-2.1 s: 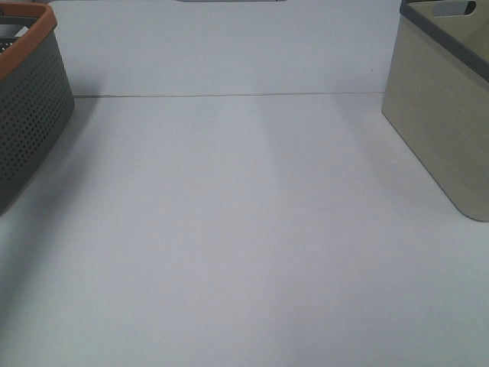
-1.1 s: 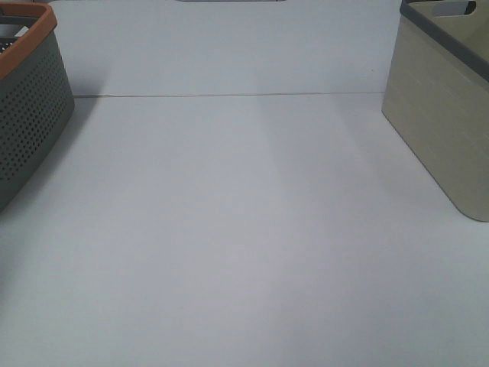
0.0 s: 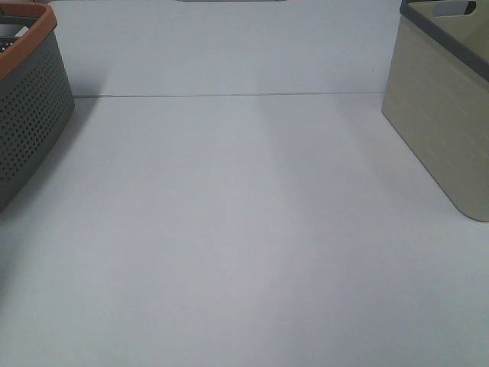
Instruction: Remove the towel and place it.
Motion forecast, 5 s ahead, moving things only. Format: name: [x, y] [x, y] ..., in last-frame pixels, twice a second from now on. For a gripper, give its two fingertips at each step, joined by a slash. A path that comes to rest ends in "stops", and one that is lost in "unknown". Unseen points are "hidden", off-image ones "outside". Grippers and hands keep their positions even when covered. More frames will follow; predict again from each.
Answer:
brown towel: hidden hidden hidden hidden hidden hidden hidden [33, 59] [117, 74] [149, 80] [150, 83]
right gripper: outside outside outside outside outside outside outside outside outside [425, 128]/[426, 119] [347, 122]/[349, 113]

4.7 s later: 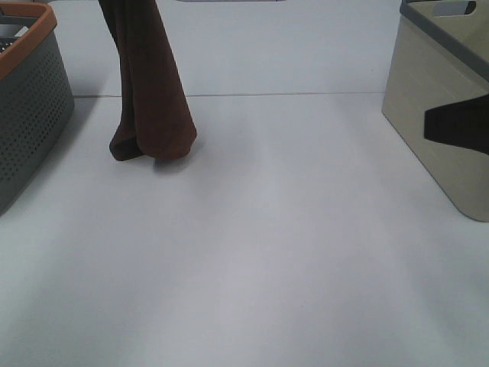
brown towel: [150, 83] [150, 84] [151, 85] [166, 84] [180, 83] [184, 82] [187, 81] stops
right gripper: [425, 128]/[426, 119] [308, 119]/[309, 110] [203, 101]/[206, 93] [175, 71]/[194, 65] [147, 41]/[182, 37] [154, 45]/[188, 41] [161, 49]/[195, 45] [168, 58]/[200, 55] [171, 87]/[201, 85] [175, 112]/[203, 111] [180, 116]/[196, 116]

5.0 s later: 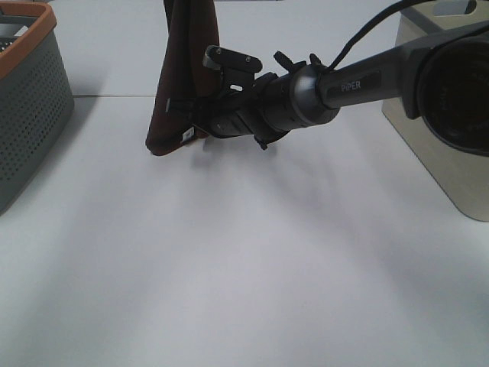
brown towel: [186, 79] [182, 81] [157, 96] [167, 110] [195, 84] [207, 76] [200, 125] [211, 164] [220, 190] [222, 199] [224, 200]
left gripper: outside outside outside outside outside [143, 37]/[149, 39] [135, 88]/[141, 91] [135, 132]/[142, 134] [133, 151]/[139, 153] [125, 161]/[143, 170] [105, 118]/[144, 138]
right gripper: [180, 116]/[196, 116] [179, 127]/[185, 125] [166, 125]/[171, 122] [210, 162]/[216, 160] [245, 76]/[250, 74] [249, 88]/[254, 85] [263, 154]/[269, 153] [271, 200]/[281, 195] [262, 226]/[286, 206] [265, 239]/[295, 217] [261, 194]/[297, 178]

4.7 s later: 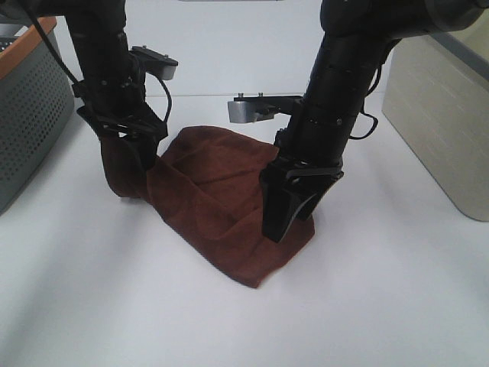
left gripper: [118, 155]/[147, 170] [93, 86]/[141, 111] [45, 18]/[94, 38] outside outside outside outside outside outside outside outside
right gripper: [273, 240]/[303, 219] [250, 154]/[292, 143] [303, 37]/[356, 40] outside outside outside outside outside outside outside outside

